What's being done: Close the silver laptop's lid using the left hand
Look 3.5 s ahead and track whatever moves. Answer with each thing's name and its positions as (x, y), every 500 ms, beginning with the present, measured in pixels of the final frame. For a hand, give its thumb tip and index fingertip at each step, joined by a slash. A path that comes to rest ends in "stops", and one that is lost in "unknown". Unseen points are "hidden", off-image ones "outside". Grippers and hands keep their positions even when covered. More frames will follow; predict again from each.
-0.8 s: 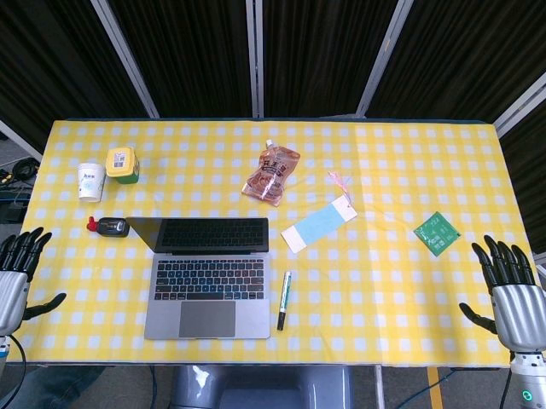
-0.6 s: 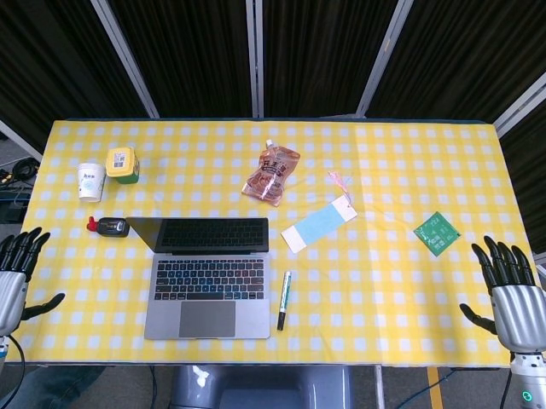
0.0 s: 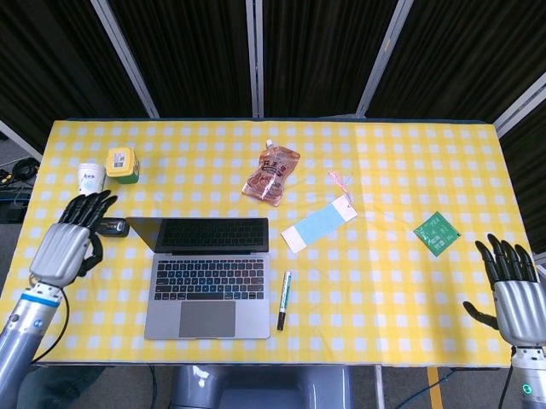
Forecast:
silver laptop: (207, 278) (207, 278) (207, 279) (207, 291) (207, 296) stops
left robot hand: (92, 236)/(116, 198) (165, 210)/(192, 193) (170, 219)/(189, 221) (168, 237)/(188, 241) (171, 264)/(190, 271) (186, 288)/(203, 297) (198, 299)/(212, 310) (188, 286)/(209, 289)
right robot hand: (465, 303)/(477, 242) (468, 302)/(480, 241) (467, 302)/(479, 241) (467, 303)/(480, 242) (469, 303)/(483, 242) (472, 303)/(488, 241) (475, 302)/(493, 240) (477, 301)/(495, 239)

